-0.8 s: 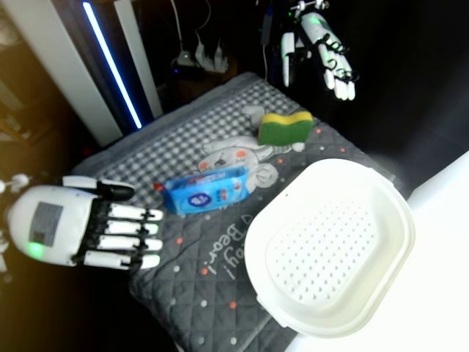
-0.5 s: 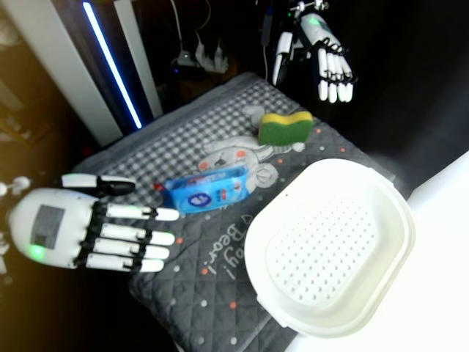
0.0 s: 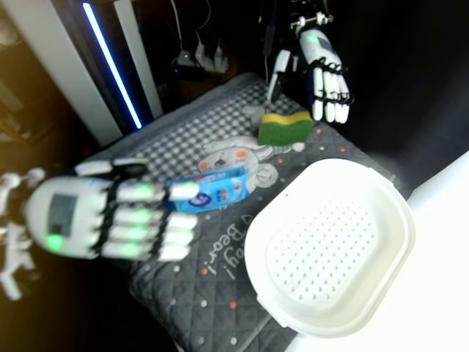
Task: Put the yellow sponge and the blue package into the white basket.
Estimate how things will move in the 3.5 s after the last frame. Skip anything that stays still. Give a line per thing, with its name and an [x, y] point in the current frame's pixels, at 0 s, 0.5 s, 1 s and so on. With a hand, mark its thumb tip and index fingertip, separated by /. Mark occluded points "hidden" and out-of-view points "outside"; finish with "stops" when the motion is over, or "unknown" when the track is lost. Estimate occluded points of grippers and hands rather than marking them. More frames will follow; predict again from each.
yellow and green sponge: [285, 128] [285, 128] [281, 127] [286, 122] [306, 126] [329, 178] [335, 197] [350, 207]
blue package: [205, 190] [205, 190] [202, 190] [215, 181] [256, 177] [294, 235] [304, 255] [310, 266]
left robot hand: [147, 169]/[198, 190] [175, 164]/[231, 177] [185, 172]/[229, 180] [206, 163]/[244, 167] [247, 153]/[287, 156] [293, 217]/[328, 224] [299, 195]/[366, 220] [254, 154]/[342, 169]
right robot hand: [270, 103]/[317, 120] [268, 117]/[305, 144] [276, 118]/[302, 139] [288, 111]/[305, 132] [306, 109]/[322, 136] [324, 161]/[350, 181] [312, 179]/[360, 201] [286, 143]/[358, 156]

